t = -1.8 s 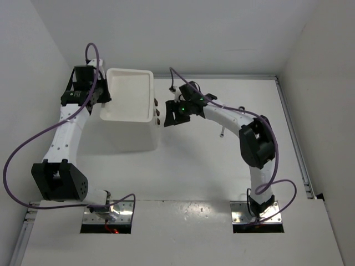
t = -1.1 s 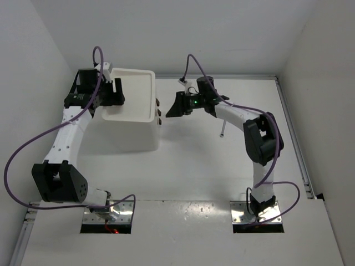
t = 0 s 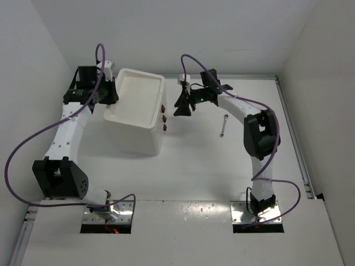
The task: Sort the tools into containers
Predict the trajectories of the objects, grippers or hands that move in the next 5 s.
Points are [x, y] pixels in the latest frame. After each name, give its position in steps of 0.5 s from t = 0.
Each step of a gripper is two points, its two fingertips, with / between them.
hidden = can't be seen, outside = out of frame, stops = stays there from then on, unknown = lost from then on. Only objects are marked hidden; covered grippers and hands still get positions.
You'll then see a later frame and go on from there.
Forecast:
white drawer with brown handle: [140, 105] [140, 105] [140, 105] [143, 106] [155, 108] [159, 108] stops
blue-handled screwdriver: hidden hidden hidden hidden hidden [256, 136] [256, 136] [256, 136] [256, 136] [255, 135] [246, 124]
robot's left gripper: [116, 98]/[119, 98] [117, 98]/[119, 98] [117, 98]/[119, 98] [116, 97]/[119, 98] [114, 97]/[117, 97] [108, 98]/[127, 96] [93, 64]/[115, 63] [94, 85]/[116, 84] [98, 90]/[119, 88] stops
robot's right gripper: [173, 115]/[174, 107] [165, 118]/[166, 110] [162, 113]/[164, 105] [162, 109]/[163, 108] [182, 110]/[183, 109] [187, 115]/[190, 106] [213, 109]/[220, 107] [240, 119]/[246, 120] [257, 128]/[262, 129] [255, 129]/[261, 129] [248, 119]/[250, 119]

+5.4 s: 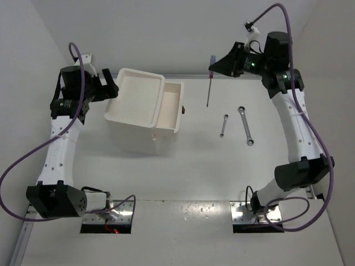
white drawer cabinet: [136, 111] [136, 111] [136, 111] [136, 111] [136, 111] [136, 111] [138, 112] [141, 112] [150, 110] stops
white drawer with brown handle: [159, 108] [159, 108] [159, 108] [159, 108] [159, 108] [157, 107] [146, 106] [144, 105] [154, 102] stops
blue-handled screwdriver: [211, 79] [179, 92] [168, 97] [159, 109] [159, 110] [159, 110] hidden hidden hidden hidden hidden
robot's left gripper: [98, 90]/[117, 87] [96, 90]/[116, 87] [95, 92]/[115, 89] [99, 92]/[117, 90] [115, 97]/[116, 97] [115, 98]/[118, 98] [117, 100]/[120, 100] [120, 100]/[122, 100] [130, 97]/[133, 97] [130, 100]/[148, 99] [103, 60]/[127, 56]
robot's right gripper: [212, 67]/[213, 67] [179, 80]/[180, 80] [169, 87]/[172, 87] [174, 84]/[182, 84] [197, 112]/[199, 111] [181, 119]/[182, 118] [170, 115]/[171, 114] [173, 109]/[180, 105] [211, 103]/[221, 102] [218, 110]/[231, 111] [223, 114]/[235, 116]

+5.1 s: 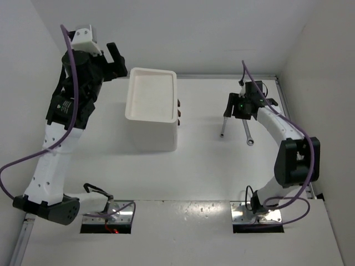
large silver wrench: [246, 126] [246, 126] [246, 126] [246, 126] [246, 126] [246, 126] [244, 120] [230, 96] [185, 81] [157, 85] [150, 95]
robot's left gripper: [98, 61]/[123, 58] [99, 89]/[122, 87] [100, 94]/[122, 92] [99, 95]/[120, 93] [98, 97]/[120, 94] [98, 98]/[119, 95] [98, 100]/[119, 97] [99, 100]/[120, 97] [98, 100]/[118, 97] [96, 103]/[117, 100] [96, 105]/[117, 102]
robot's right gripper: [225, 115]/[236, 116] [243, 117]/[254, 116] [246, 128]/[255, 127] [246, 131]/[254, 130] [245, 129]/[253, 128] [246, 128]/[249, 128] [243, 126]/[244, 126] [234, 96]/[235, 96] [181, 83]/[182, 82] [156, 89]/[157, 89] [153, 97]/[154, 97]

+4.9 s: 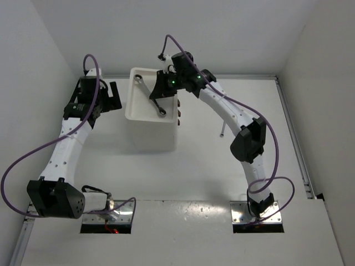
small silver wrench: [224, 126] [224, 126] [224, 126] [224, 126] [224, 126] [224, 126] [224, 126] [224, 126] [224, 104] [200, 81] [161, 82]
robot's left gripper: [96, 105]/[117, 102] [96, 106]/[117, 102] [97, 106]/[117, 102] [90, 99]/[111, 95] [91, 105]/[112, 100] [91, 105]/[112, 100] [92, 106]/[113, 102] [92, 107]/[113, 102] [93, 107]/[114, 102] [93, 103]/[114, 99] [90, 103]/[111, 98]
robot's right gripper: [152, 97]/[153, 97] [150, 96]/[155, 95] [152, 96]/[160, 94] [216, 90]/[229, 90] [225, 129]/[230, 130] [223, 126]/[228, 128] [223, 125]/[228, 126] [225, 126]/[226, 127] [226, 118]/[227, 118] [192, 61]/[192, 61] [162, 83]/[163, 83]

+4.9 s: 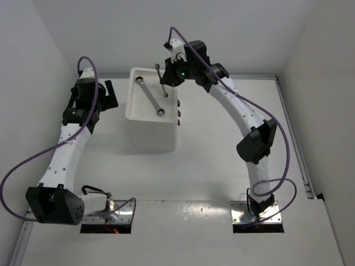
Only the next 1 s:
small silver wrench: [161, 80] [161, 88] [160, 89]
robot's right gripper: [162, 80]/[163, 80] [162, 87]/[163, 87] [164, 85]/[177, 78]

